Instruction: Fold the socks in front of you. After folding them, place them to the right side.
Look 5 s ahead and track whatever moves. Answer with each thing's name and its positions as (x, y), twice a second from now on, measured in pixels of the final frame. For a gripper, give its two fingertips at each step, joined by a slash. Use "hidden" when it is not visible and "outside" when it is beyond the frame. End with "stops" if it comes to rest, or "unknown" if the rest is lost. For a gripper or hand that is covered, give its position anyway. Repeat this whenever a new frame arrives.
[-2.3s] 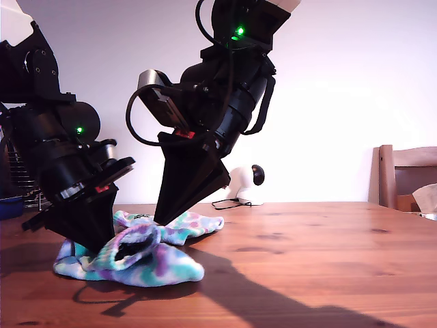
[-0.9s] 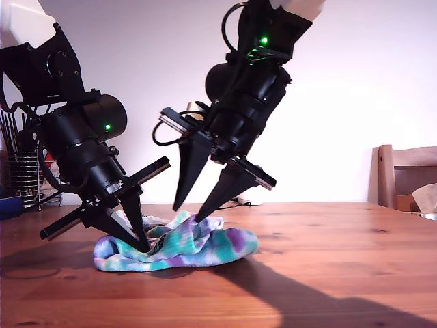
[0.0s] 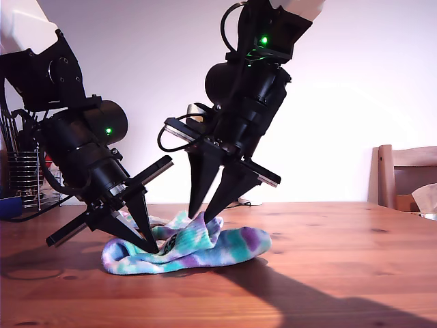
purple and teal tie-dye sock: (187, 249) (183, 249) (179, 249) (177, 249) (177, 249) (176, 249) (176, 249) (176, 248) (177, 247) (184, 247) (185, 243)
robot's left gripper: (160, 257)/(160, 257) (160, 259)/(160, 259) (139, 226)/(139, 226) (107, 224)/(107, 224) (116, 197)/(117, 197) (134, 224)/(134, 224) (126, 252)/(126, 252) (118, 266)/(118, 266) (121, 257)/(121, 257) (120, 263)/(120, 263) (120, 264)/(120, 264)
robot's right gripper: (188, 219)/(200, 224) (191, 223)/(192, 224) (193, 222)/(194, 223) (189, 221)/(191, 222) (189, 220)/(190, 220) (188, 220)/(190, 220) (188, 219)/(189, 220) (185, 219)/(186, 220) (181, 220)/(183, 221) (175, 222)/(177, 223) (172, 202)/(174, 202)

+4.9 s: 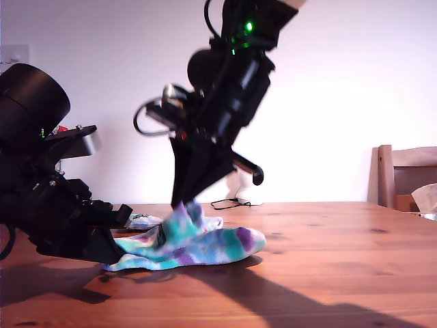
purple and teal tie-dye sock: (184, 244) (186, 238) (187, 232) (188, 236) (189, 243) (190, 250) (187, 252) (182, 253) (178, 255) (173, 257) (171, 262)
robot's left gripper: (120, 264)/(120, 264) (120, 264)/(120, 264) (119, 264)/(119, 264) (122, 262)/(122, 262) (122, 263)/(122, 263) (122, 263)/(122, 263) (122, 264)/(122, 264) (120, 257)/(120, 257) (138, 197)/(138, 197) (129, 247)/(129, 247) (129, 261)/(129, 261)
robot's right gripper: (173, 211)/(174, 212) (195, 199)/(197, 199) (228, 169)/(229, 170) (238, 175)/(240, 175) (258, 221)/(259, 221) (250, 245)/(251, 245) (245, 260)/(246, 260) (239, 261)/(240, 261) (238, 261)/(239, 261) (229, 266)/(230, 267) (230, 269)/(232, 269)

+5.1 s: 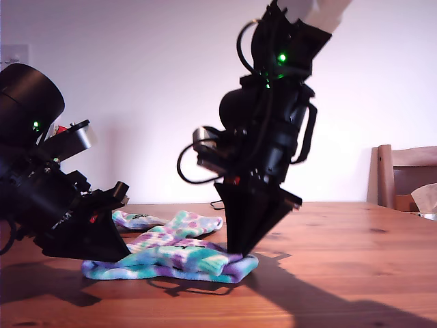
purple and teal tie-dye sock: (171, 263) (171, 258) (172, 260) (173, 260) (177, 261) (181, 263) (180, 263) (179, 264) (217, 256) (255, 249) (288, 247)
robot's left gripper: (129, 261)/(129, 261) (131, 263)/(131, 263) (131, 264)/(131, 264) (131, 265)/(131, 265) (143, 263)/(143, 263) (153, 249)/(154, 249) (125, 240)/(125, 240) (114, 200)/(115, 200) (106, 201)/(107, 201) (102, 201)/(102, 201) (98, 200)/(98, 200)
robot's right gripper: (232, 266)/(234, 266) (201, 226)/(202, 226) (219, 239)/(221, 239) (194, 197)/(212, 203) (165, 202)/(175, 206) (161, 238)/(162, 239) (157, 249)/(158, 249) (159, 268)/(160, 268) (216, 261)/(216, 261) (260, 250)/(260, 250) (262, 248)/(263, 248)

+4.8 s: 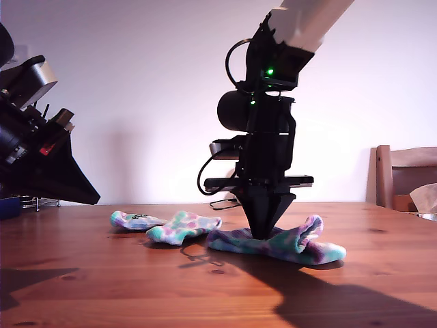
purple and teal tie-dye sock: (277, 244) (305, 250) (355, 253) (399, 252) (412, 250) stops
robot's left gripper: (98, 200)/(98, 200) (98, 200)/(99, 199) (98, 200)/(98, 199) (98, 200)/(99, 199) (98, 200)/(98, 200) (102, 193)/(102, 193) (116, 199)/(116, 199) (141, 193)/(141, 193) (139, 211)/(139, 211) (128, 224)/(128, 223) (122, 216)/(122, 216)
robot's right gripper: (260, 247)/(261, 247) (284, 252)/(285, 252) (343, 255)/(344, 255) (409, 256)/(409, 256) (426, 256)/(426, 255) (375, 189)/(375, 190) (283, 148)/(283, 148) (231, 159)/(235, 157) (167, 186)/(177, 178) (157, 221)/(166, 210) (159, 239)/(168, 227)

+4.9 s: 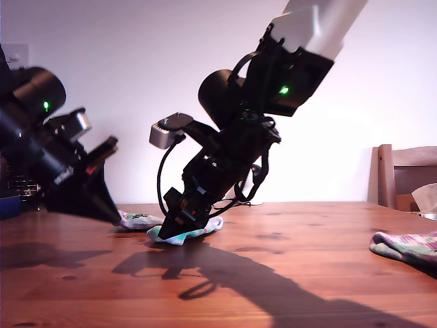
pastel tie-dye sock: (171, 226) (171, 226) (171, 226) (172, 227) (173, 223) (174, 214) (175, 205) (177, 201) (189, 208) (201, 215) (211, 228)
robot's left gripper: (121, 224)/(121, 224) (125, 206)/(125, 206) (126, 207)/(126, 207) (114, 211)/(115, 211) (123, 196)/(123, 196) (139, 221)/(139, 221) (146, 209)/(146, 209) (146, 239)/(146, 239) (129, 245)/(129, 245) (110, 250)/(110, 250) (154, 257)/(154, 257)
robot's right gripper: (159, 239)/(167, 227) (163, 236)/(171, 224) (168, 248)/(172, 242) (173, 246)/(174, 245) (172, 178)/(173, 177) (163, 166)/(164, 166) (160, 170)/(161, 169) (163, 145)/(164, 145) (229, 152)/(230, 152) (255, 156)/(256, 156) (273, 210)/(274, 210)

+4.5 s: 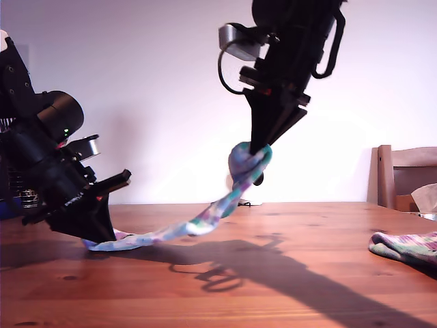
pastel tie-dye sock: (201, 215) (211, 228) (220, 241) (229, 254) (229, 252) (229, 250) (229, 250) (229, 250) (228, 251) (232, 251) (240, 248)
robot's left gripper: (110, 250)/(110, 250) (154, 257)/(154, 257) (145, 260)/(145, 260) (125, 260)/(125, 260) (134, 258)/(134, 258) (142, 252)/(143, 252) (182, 205)/(183, 205) (219, 214)/(220, 214) (233, 250)/(233, 250) (236, 264)/(237, 264) (258, 264)/(259, 264)
robot's right gripper: (255, 156)/(256, 156) (273, 210)/(274, 210) (327, 253)/(329, 253) (342, 249)/(343, 249) (325, 236)/(327, 236) (325, 225)/(327, 225) (325, 226)/(327, 226) (323, 225)/(325, 225) (320, 225)/(322, 225) (319, 225)/(321, 225) (314, 208)/(316, 208)

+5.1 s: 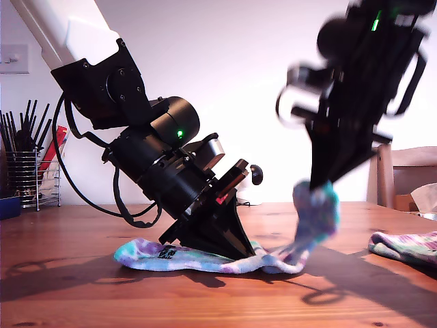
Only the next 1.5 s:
pastel tie-dye sock: (242, 247) (256, 244) (270, 241) (285, 237)
robot's left gripper: (259, 263)/(259, 263) (287, 265)/(288, 265) (300, 265)/(300, 265) (335, 263)/(335, 263)
robot's right gripper: (314, 191)/(315, 192) (316, 187)/(318, 187) (318, 181)/(320, 181) (326, 159)/(328, 159)

